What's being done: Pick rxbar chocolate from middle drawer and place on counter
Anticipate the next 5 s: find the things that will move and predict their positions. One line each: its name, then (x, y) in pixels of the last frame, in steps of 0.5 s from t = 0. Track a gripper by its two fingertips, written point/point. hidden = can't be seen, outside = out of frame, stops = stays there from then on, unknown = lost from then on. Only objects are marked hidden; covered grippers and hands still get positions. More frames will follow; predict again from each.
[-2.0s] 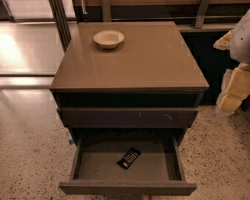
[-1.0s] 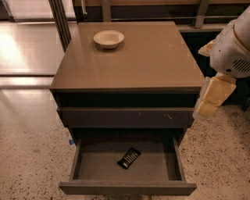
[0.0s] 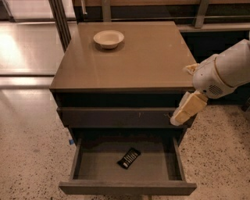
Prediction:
robot gripper: (174, 123)/(184, 69) (172, 127)/(184, 75) (163, 142)/(179, 96) (154, 156)/(171, 115) (149, 164)/(166, 125) (146, 166)/(165, 128) (139, 168)/(159, 134) (135, 170)/(153, 137) (132, 170)/(150, 138) (130, 170)/(148, 140) (127, 170)/(146, 142)

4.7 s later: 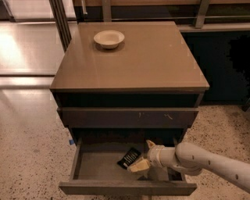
black RXBAR chocolate bar: (129, 158) (129, 158) (129, 158) (129, 158) (129, 157) (129, 157) (130, 156) (130, 155) (130, 154) (133, 148) (134, 150)
robot gripper: (129, 170)/(147, 141) (127, 170)/(145, 143) (124, 171)/(143, 145) (122, 172)/(141, 147) (118, 173)/(139, 147) (120, 166)/(140, 147) (121, 163)/(139, 146) (121, 161)/(138, 147) (123, 159)/(138, 147) (128, 154)/(140, 142) (130, 155)/(140, 144)

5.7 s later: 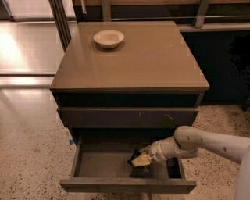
black RXBAR chocolate bar: (135, 157) (136, 158) (139, 160) (145, 161) (146, 161) (142, 150) (140, 132) (138, 111) (133, 92) (130, 74) (131, 68)
robot gripper: (132, 162)/(139, 151) (132, 164)/(140, 151) (134, 168)/(142, 151) (138, 170)/(148, 151) (139, 171)/(149, 150) (134, 159)/(145, 139) (131, 142)/(142, 120) (128, 122)/(140, 98) (123, 104)/(137, 79) (119, 86)/(135, 61) (120, 78)/(136, 56)

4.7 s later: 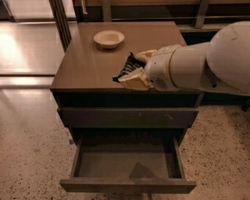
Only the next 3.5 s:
black RXBAR chocolate bar: (130, 69) (131, 68) (131, 67) (133, 60) (136, 55) (140, 60) (142, 61) (141, 62)
robot gripper: (119, 80)/(136, 56) (120, 78)/(137, 56) (121, 77)/(137, 55) (125, 69)/(138, 48) (130, 63)/(140, 45) (135, 67)/(144, 50) (136, 68)/(145, 51) (136, 68)/(145, 51)

